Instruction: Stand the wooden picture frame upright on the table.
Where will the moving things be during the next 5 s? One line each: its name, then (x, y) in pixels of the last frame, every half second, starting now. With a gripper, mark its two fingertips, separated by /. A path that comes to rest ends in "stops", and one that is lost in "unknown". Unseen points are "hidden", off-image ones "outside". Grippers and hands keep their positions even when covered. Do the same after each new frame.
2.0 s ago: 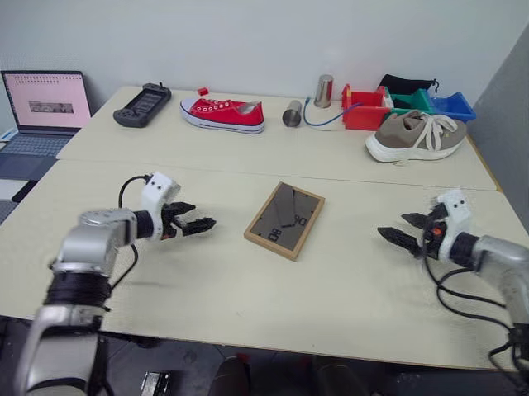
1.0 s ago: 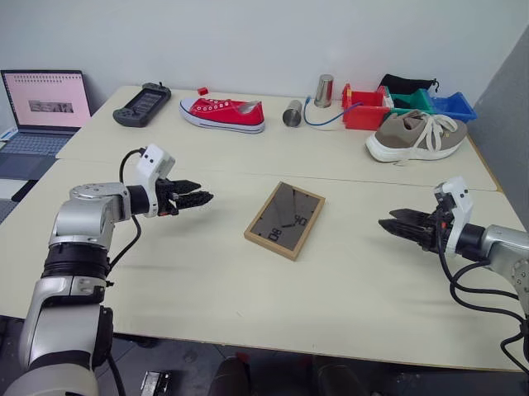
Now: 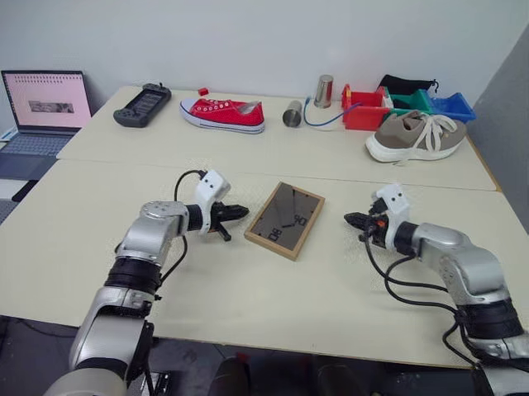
wooden picture frame: (285, 221) (291, 220) (283, 224) (271, 226) (261, 234) (261, 234) (261, 234) (261, 234) (260, 233) (259, 230) (262, 226)
left gripper: (249, 211)/(247, 210) (264, 224)/(262, 221) (255, 226)/(254, 223) (244, 224)/(242, 221) (236, 231)/(234, 229) (222, 236)/(218, 230) (239, 232)/(236, 231) (245, 238)/(240, 238) (250, 241)/(243, 244) (258, 244)/(249, 247) (263, 242)/(255, 245)
right gripper: (344, 218)/(345, 215) (316, 215)/(317, 213) (308, 220)/(309, 217) (298, 229)/(300, 226) (291, 238)/(293, 235) (317, 236)/(319, 233) (318, 229)/(320, 228) (314, 230)/(316, 229) (303, 234)/(305, 232) (292, 238)/(294, 236) (299, 237)/(301, 235)

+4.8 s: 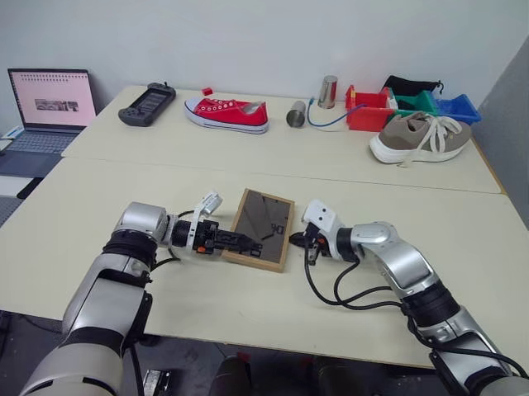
wooden picture frame: (260, 230) (267, 220) (272, 199) (274, 192) (277, 197) (280, 201) (285, 203) (290, 204) (296, 205) (289, 177) (288, 170)
left gripper: (263, 247)/(254, 249) (262, 236)/(256, 239) (266, 220)/(262, 224) (269, 215)/(264, 220) (271, 219)/(266, 223) (275, 220)/(269, 224) (278, 221)/(272, 226) (281, 222)/(274, 229) (280, 219)/(271, 241) (244, 218)/(236, 225) (235, 219)/(213, 203)
right gripper: (288, 240)/(290, 238) (314, 232)/(316, 231) (297, 208)/(304, 198) (264, 193)/(280, 175) (281, 197)/(297, 173) (323, 205)/(336, 172) (320, 199)/(326, 170) (311, 194)/(312, 175) (305, 189)/(304, 181) (293, 183)/(297, 177) (279, 191)/(289, 188)

